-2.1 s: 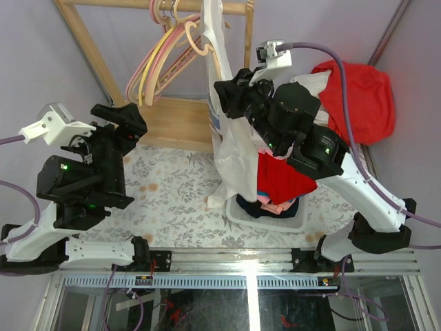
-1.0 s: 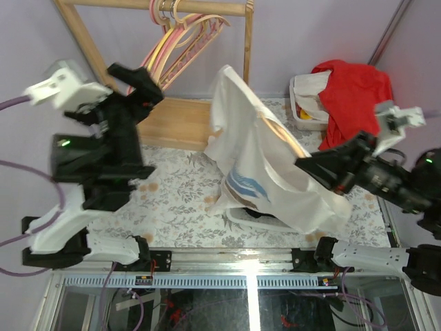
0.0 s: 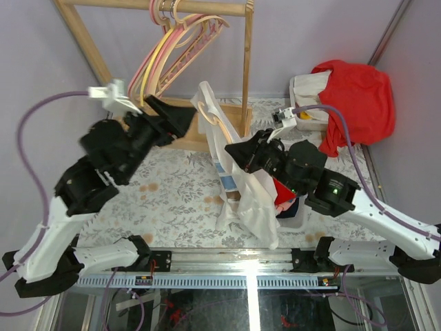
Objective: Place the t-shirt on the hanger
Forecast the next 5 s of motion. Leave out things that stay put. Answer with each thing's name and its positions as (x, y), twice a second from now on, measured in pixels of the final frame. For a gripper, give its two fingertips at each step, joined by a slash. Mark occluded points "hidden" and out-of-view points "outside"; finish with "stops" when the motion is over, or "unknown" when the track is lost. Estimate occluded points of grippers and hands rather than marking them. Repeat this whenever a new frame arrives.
white t-shirt: (238, 172) (233, 166) (228, 167) (223, 160) (211, 159) (200, 190) (187, 190) (179, 191) (179, 192) (172, 188) (158, 179)
peach hanger: (229, 146) (218, 137) (207, 138) (200, 132) (182, 136) (161, 176) (141, 181) (135, 183) (136, 185) (130, 180) (116, 169)
robot's left gripper: (176, 114)/(193, 107) (196, 138)/(209, 131) (206, 137)/(222, 129) (211, 129)/(212, 129) (191, 126)/(193, 125) (173, 168)/(175, 167) (146, 168)/(148, 167) (139, 169)/(141, 168) (141, 174)/(143, 173) (139, 172)/(141, 171) (123, 166)/(124, 165)
robot's right gripper: (227, 145)/(229, 144) (215, 137)/(217, 137) (204, 147)/(206, 146) (205, 147)/(207, 146) (223, 157)/(237, 146) (214, 120)/(237, 110) (168, 70)/(192, 65) (137, 78)/(152, 66) (124, 87)/(141, 73) (145, 90)/(165, 79) (172, 96)/(194, 84)

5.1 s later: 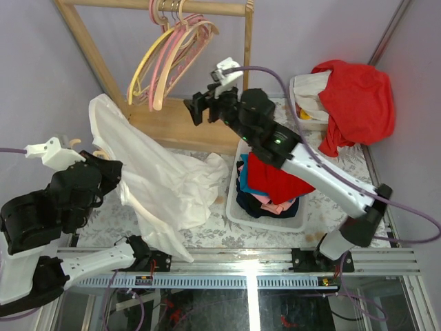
white t-shirt: (156, 178) (155, 168) (167, 138) (166, 148) (165, 118) (168, 103) (170, 100) (170, 98) (167, 92) (166, 90) (160, 91)
peach hanger: (114, 167) (119, 152) (139, 111) (134, 112) (128, 68) (137, 51) (140, 42) (139, 37) (137, 34) stops
bunch of pink, yellow and peach hangers: (170, 55) (176, 57) (181, 58) (186, 57) (187, 57) (183, 57) (176, 57) (175, 54) (174, 56) stops
robot's left gripper: (118, 162)/(120, 161) (128, 143)/(130, 142) (142, 112)/(144, 112) (134, 113)/(136, 112) (128, 70)/(129, 69) (135, 52)/(137, 52) (137, 41)/(139, 40) (134, 34)/(136, 33) (134, 24)/(135, 23) (137, 23)/(138, 23) (128, 31)/(135, 29)
robot's right gripper: (185, 100)/(208, 86) (233, 112)/(257, 93) (253, 131)/(277, 110) (256, 137)/(280, 116) (262, 147)/(285, 128) (261, 164)/(282, 146) (256, 170)/(276, 152) (250, 172)/(269, 155) (248, 175)/(267, 158) (246, 177)/(265, 161) (245, 179)/(263, 163)

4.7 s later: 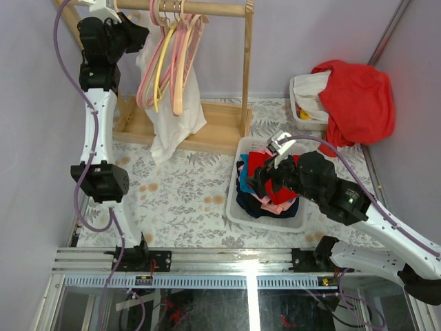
white t-shirt: (166, 90) (154, 92) (150, 93) (151, 93) (152, 93) (146, 92) (138, 92) (132, 91) (129, 90) (124, 88) (120, 88)
peach hanger: (136, 33) (135, 33) (134, 34) (134, 34) (134, 34) (114, 33) (96, 33) (87, 32) (83, 32) stops
robot's left gripper: (136, 27)/(137, 26) (118, 29)/(131, 25) (88, 28)/(108, 20) (94, 80)/(113, 69) (104, 88)/(121, 78) (107, 84)/(114, 80) (94, 77)/(99, 73) (82, 78)/(88, 73) (70, 81)/(77, 75) (56, 87)/(67, 74) (44, 81)/(57, 64)
robot's right gripper: (246, 178)/(264, 162) (245, 180)/(262, 164) (245, 183)/(262, 167) (251, 188)/(266, 172) (252, 190)/(268, 174) (252, 190)/(268, 175) (252, 192)/(267, 176) (252, 193)/(267, 177) (251, 195)/(266, 180) stops

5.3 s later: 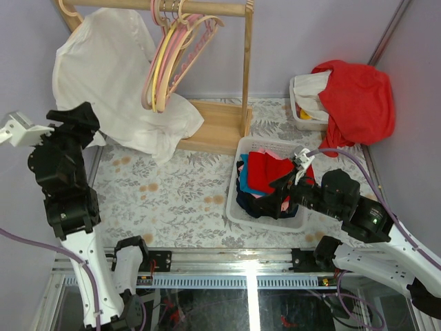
white t-shirt: (117, 88) (116, 88) (116, 88) (116, 88) (114, 89) (107, 90) stops
robot's left gripper: (73, 116)/(84, 102) (115, 150)/(121, 139) (161, 139)/(170, 130) (157, 113)/(168, 107) (136, 110)/(146, 103) (116, 114)/(125, 105) (129, 116)/(137, 107) (146, 118)/(155, 108) (159, 131)/(169, 123) (161, 140)/(172, 132) (154, 129)/(166, 120)
robot's right gripper: (254, 199)/(268, 184) (253, 201)/(267, 187) (249, 203)/(264, 189) (244, 206)/(259, 192) (239, 208)/(254, 195) (237, 207)/(252, 193) (238, 206)/(253, 192) (243, 208)/(257, 193) (244, 210)/(257, 195) (244, 210)/(258, 195) (240, 202)/(258, 190)

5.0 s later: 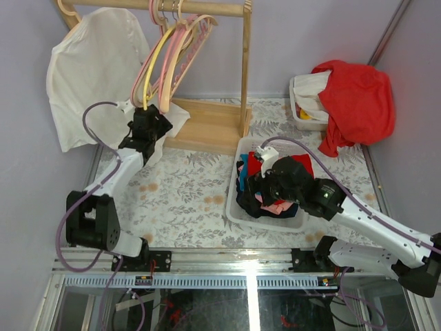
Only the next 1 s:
robot's left gripper: (153, 130)/(165, 120) (153, 153)/(169, 142) (153, 163)/(173, 156)
robot's right gripper: (240, 200)/(258, 189) (241, 196)/(261, 186) (246, 191)/(266, 181)

